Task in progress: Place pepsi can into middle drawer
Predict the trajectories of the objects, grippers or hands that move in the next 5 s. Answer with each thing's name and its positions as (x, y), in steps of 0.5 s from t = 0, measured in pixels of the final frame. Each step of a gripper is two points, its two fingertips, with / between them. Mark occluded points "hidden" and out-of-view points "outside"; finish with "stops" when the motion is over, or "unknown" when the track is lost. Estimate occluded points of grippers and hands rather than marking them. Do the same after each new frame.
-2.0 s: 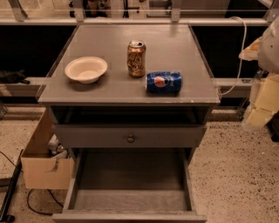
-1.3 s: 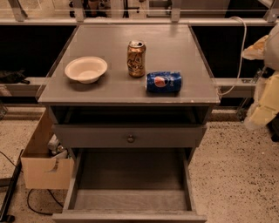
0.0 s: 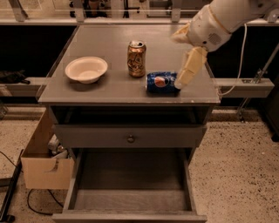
white gripper with yellow fingers: (178, 85)/(171, 38) (168, 84)/(168, 42) (169, 85)/(171, 44) (172, 91)/(173, 50) (170, 93)/(170, 51) (172, 93)/(170, 53) (173, 95)/(170, 58) (170, 92)/(168, 66) (168, 89)/(167, 68) (167, 88)/(168, 68) (170, 90)/(172, 70)

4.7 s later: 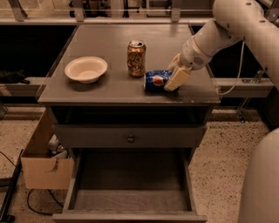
blue Pepsi can: (161, 81) (167, 83) (185, 87) (206, 89) (196, 111) (175, 136) (162, 148) (158, 142) (155, 150) (154, 156) (149, 163)
white gripper with yellow fingers: (167, 88)/(168, 69) (172, 90)/(174, 70) (190, 96)/(193, 75) (210, 101)/(214, 77) (200, 125)/(205, 100) (179, 150)/(184, 126) (166, 162)/(171, 138) (161, 154)/(167, 132) (158, 162)/(165, 143) (156, 168)/(164, 150) (151, 173)/(159, 157)

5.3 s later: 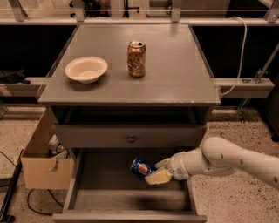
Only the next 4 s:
blue Pepsi can: (145, 170) (145, 173) (145, 176) (143, 179) (139, 183) (139, 184) (139, 184) (140, 184) (142, 183)
white gripper with yellow fingers: (146, 179)/(155, 166) (146, 182)/(155, 169) (145, 184)/(154, 172) (144, 187)/(153, 176) (139, 191)/(149, 179) (140, 191)/(149, 180) (140, 191)/(149, 180) (140, 192)/(149, 179) (139, 193)/(150, 178)

